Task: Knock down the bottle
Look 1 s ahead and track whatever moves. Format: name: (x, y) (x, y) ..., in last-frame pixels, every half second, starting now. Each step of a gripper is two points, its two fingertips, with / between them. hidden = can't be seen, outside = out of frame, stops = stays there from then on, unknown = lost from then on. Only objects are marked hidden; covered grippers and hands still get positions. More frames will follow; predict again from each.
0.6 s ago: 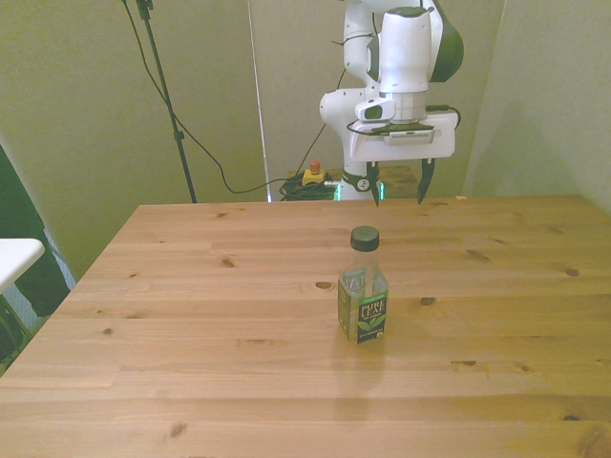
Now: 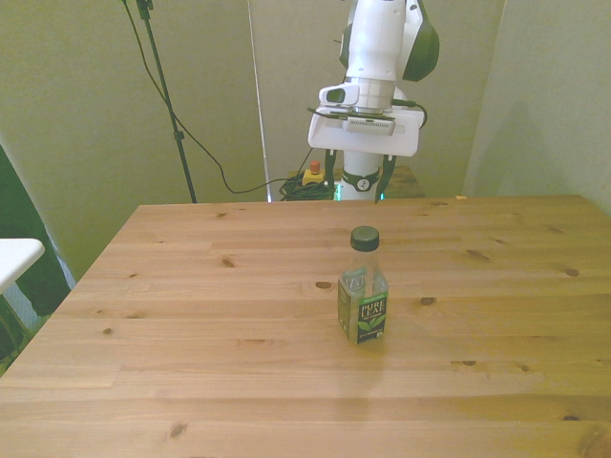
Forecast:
robot gripper: (330, 198)/(376, 203) (311, 210)/(344, 214) (329, 232)/(345, 233)

